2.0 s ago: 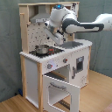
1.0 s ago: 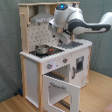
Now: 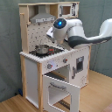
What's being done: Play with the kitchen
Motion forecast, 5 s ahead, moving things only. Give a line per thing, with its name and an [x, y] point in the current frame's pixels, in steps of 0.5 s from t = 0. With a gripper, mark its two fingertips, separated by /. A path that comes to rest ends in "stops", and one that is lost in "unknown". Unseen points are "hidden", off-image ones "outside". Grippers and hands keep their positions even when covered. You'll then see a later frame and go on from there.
gripper: [54, 43]/[64, 48] [55, 43]/[65, 48] [56, 43]/[67, 47] [58, 46]/[69, 49] [61, 49]/[72, 52] [63, 52]/[74, 54] [66, 53]/[77, 55] [68, 52]/[79, 54] [71, 51]/[82, 53] [75, 50]/[85, 52] [77, 50]/[87, 52]

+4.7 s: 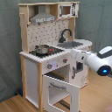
gripper: [75, 50]/[86, 52] [78, 50]/[88, 52] [80, 51]/[89, 52] [81, 52]/[90, 54] [82, 54]/[91, 56] [80, 57]/[88, 58] [77, 60]/[85, 59] [75, 62]/[83, 60] [72, 61]/[80, 59] [70, 61]/[77, 59] [68, 61]/[75, 59]

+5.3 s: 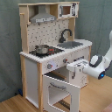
gripper: [67, 63]/[73, 60] [65, 62]/[71, 59] [62, 61]/[68, 59] [63, 61]/[65, 60] [64, 61]/[64, 61] stops

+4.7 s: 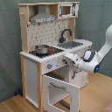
gripper: [64, 61]/[64, 61] [64, 59]/[65, 62] [63, 58]/[66, 65] [62, 59]/[65, 65] [61, 57]/[63, 63] [61, 53]/[62, 59] [64, 48]/[64, 55] [67, 51]/[65, 58] [69, 52]/[66, 60] [69, 52]/[65, 61] [68, 57]/[63, 66]

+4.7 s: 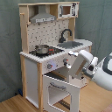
gripper: [69, 53]/[65, 62] [67, 59]/[62, 68] [65, 63]/[60, 72] [63, 68]/[59, 78] [61, 74]/[58, 85] [59, 82]/[57, 93] [57, 89]/[56, 100] [57, 96]/[58, 107] [56, 99]/[58, 109] [58, 99]/[61, 109] [60, 104]/[60, 104]

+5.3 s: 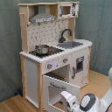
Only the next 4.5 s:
white oven door with window: [60, 99] [61, 98] [62, 97] [62, 95] [62, 92] [61, 90] [59, 88] [58, 86] [57, 86] [57, 86]
gripper: [61, 102]/[61, 102] [64, 99]/[64, 99] [67, 96]/[67, 96] [70, 92]/[70, 92] [71, 88]/[71, 88] [69, 84]/[69, 84] [67, 82]/[67, 82] [65, 78]/[65, 78] [63, 76]/[63, 76] [63, 74]/[63, 79]

